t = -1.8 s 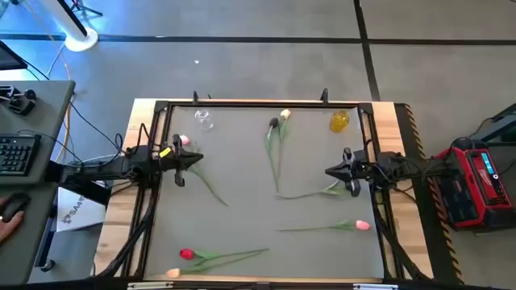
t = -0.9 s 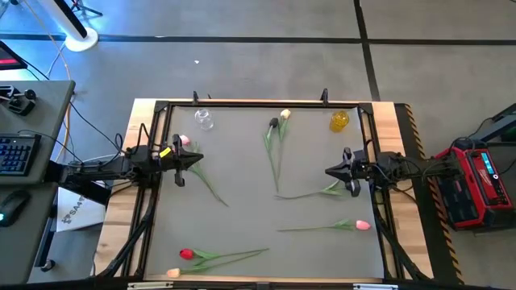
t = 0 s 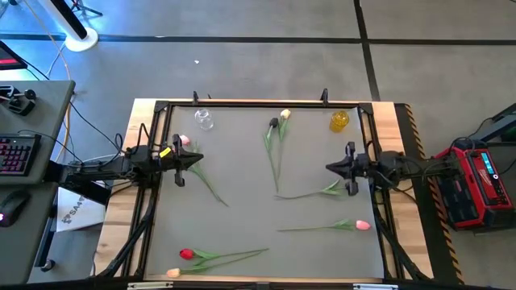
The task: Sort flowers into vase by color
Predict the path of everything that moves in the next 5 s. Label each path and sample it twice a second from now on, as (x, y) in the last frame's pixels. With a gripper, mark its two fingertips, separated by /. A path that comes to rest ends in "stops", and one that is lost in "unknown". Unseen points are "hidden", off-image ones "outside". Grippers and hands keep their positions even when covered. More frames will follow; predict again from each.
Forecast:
pink tulip: (198, 167) (198, 167) (198, 167) (198, 167) (198, 167) (198, 166) (197, 166) (188, 163) (201, 142) (203, 115) (197, 93)
red tulip: (196, 172) (196, 172) (196, 172) (196, 172) (196, 172) (196, 172) (195, 172) (184, 175) (188, 172) stops
robot's left gripper: (203, 156)/(203, 156) (202, 153)/(202, 153) (204, 146)/(206, 147) (197, 143)/(203, 144) (191, 148)/(196, 149) (188, 147)/(191, 147) (190, 146)/(193, 146) (197, 147)/(197, 147) (211, 129)/(211, 129) (207, 99)/(207, 99) (192, 70)/(192, 70)
robot's right gripper: (326, 167)/(326, 167) (333, 142)/(333, 142) (324, 152)/(324, 152) (323, 152)/(324, 150) (316, 153)/(320, 148) (313, 149)/(317, 144) (311, 152)/(315, 148) stops

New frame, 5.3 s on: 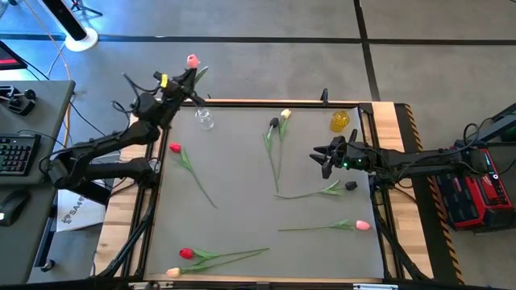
pink tulip: (195, 84) (198, 82) (200, 83) (203, 85) (209, 84) stops
robot's left gripper: (196, 68)/(196, 68) (199, 64)/(199, 64) (202, 68)/(202, 68) (201, 72)/(201, 72) (198, 79)/(204, 82) (219, 96)/(224, 101) (243, 122)/(247, 127) (256, 142)/(259, 147) (260, 158)/(261, 165) (264, 178)/(265, 184) (261, 174)/(263, 180)
robot's right gripper: (310, 154)/(313, 149) (310, 155)/(314, 149) (310, 155)/(314, 150) (311, 158)/(314, 153) (307, 161)/(310, 157) (307, 161)/(310, 156) (307, 159)/(311, 155) (306, 176)/(308, 172) (304, 176)/(307, 171) (302, 195)/(305, 191) (301, 196)/(304, 192)

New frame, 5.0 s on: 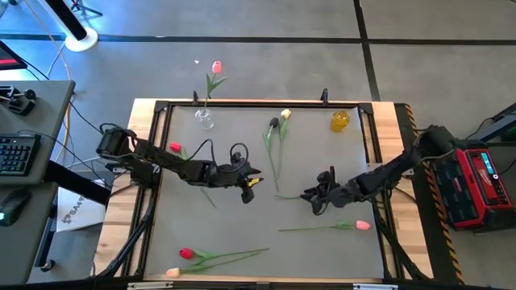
pink tulip: (333, 226) (333, 226) (333, 226) (333, 226) (326, 222) (305, 219) (296, 212) (287, 206) (277, 185) (266, 155) (256, 124)
robot's left gripper: (261, 174)/(263, 179) (262, 186)/(262, 193) (261, 191)/(262, 197) (262, 191)/(262, 197) (264, 186)/(264, 193) (267, 192)/(267, 199) (279, 198)/(277, 207) (280, 195)/(279, 200) (278, 184)/(278, 184) (275, 161)/(275, 161) (263, 128)/(263, 128)
robot's right gripper: (300, 196)/(304, 193) (318, 212)/(321, 205) (338, 226)/(339, 218) (338, 228)/(339, 222) (332, 224)/(332, 224) (300, 217)/(300, 217) (292, 212)/(292, 212) (288, 209)/(288, 209) (288, 199)/(289, 197) (301, 156)/(303, 152) (322, 141)/(325, 137)

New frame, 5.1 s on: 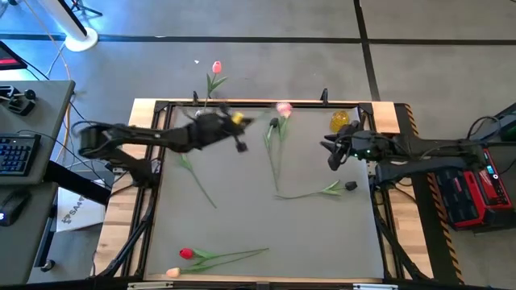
pink tulip: (254, 118) (239, 105) (224, 92) (209, 80) (199, 80) (199, 78) (202, 81) stops
robot's left gripper: (254, 118)/(254, 118) (216, 82)/(216, 82) (215, 77)/(215, 77) (214, 79)/(214, 79) (205, 81)/(205, 81) (203, 82)/(203, 82) (203, 84)/(208, 87) (201, 94)/(206, 100) (216, 129)/(218, 135) (217, 165)/(216, 172) (212, 180)/(211, 186)
robot's right gripper: (321, 142)/(324, 138) (318, 137)/(321, 132) (319, 136)/(323, 131) (322, 138)/(325, 133) (321, 137)/(324, 133) (321, 137)/(324, 133) (319, 140)/(322, 136) (310, 151)/(314, 148) (305, 171)/(309, 169) (307, 197)/(311, 196) (275, 202)/(279, 201)

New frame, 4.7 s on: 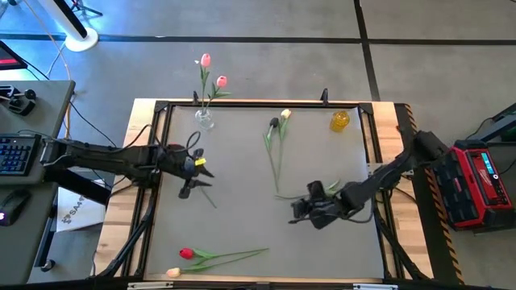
robot's left gripper: (213, 179)/(211, 186) (215, 179)/(213, 186) (216, 174)/(216, 180) (219, 166)/(220, 172) (226, 162)/(227, 168) (231, 150)/(232, 155) (233, 146)/(235, 152) (233, 147)/(235, 153) (229, 150)/(231, 156) stops
robot's right gripper: (291, 205)/(294, 204) (273, 188)/(277, 187) (271, 156)/(275, 154) (274, 141)/(278, 140) (270, 140)/(273, 137) (288, 134)/(292, 131) (284, 134)/(288, 131) (281, 140)/(285, 137) (269, 140)/(273, 137) (267, 144)/(271, 142) (264, 150)/(267, 147)

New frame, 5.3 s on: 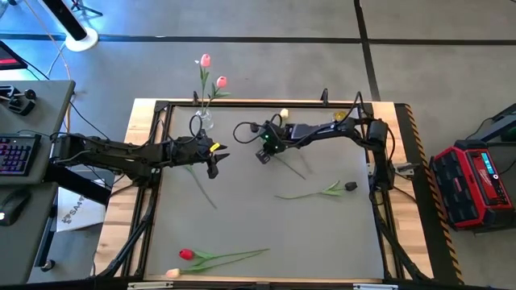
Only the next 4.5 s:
black tulip: (272, 150) (259, 153) (248, 157) (246, 159) (242, 157) (229, 147) (204, 128) (186, 115) (179, 102) (174, 87)
robot's left gripper: (227, 148)/(229, 154) (228, 147)/(230, 153) (232, 150)/(234, 156) (235, 151)/(236, 158) (235, 155)/(235, 158) (233, 152)/(233, 152) (216, 130)/(216, 130) (198, 117)/(198, 117) (191, 107)/(191, 107) (185, 94)/(185, 94)
robot's right gripper: (265, 151)/(265, 151) (251, 143)/(251, 143) (239, 157)/(239, 157) (237, 160)/(237, 160) (237, 162)/(237, 162) (238, 155)/(239, 154) (249, 161)/(250, 160) (256, 159)/(257, 158) stops

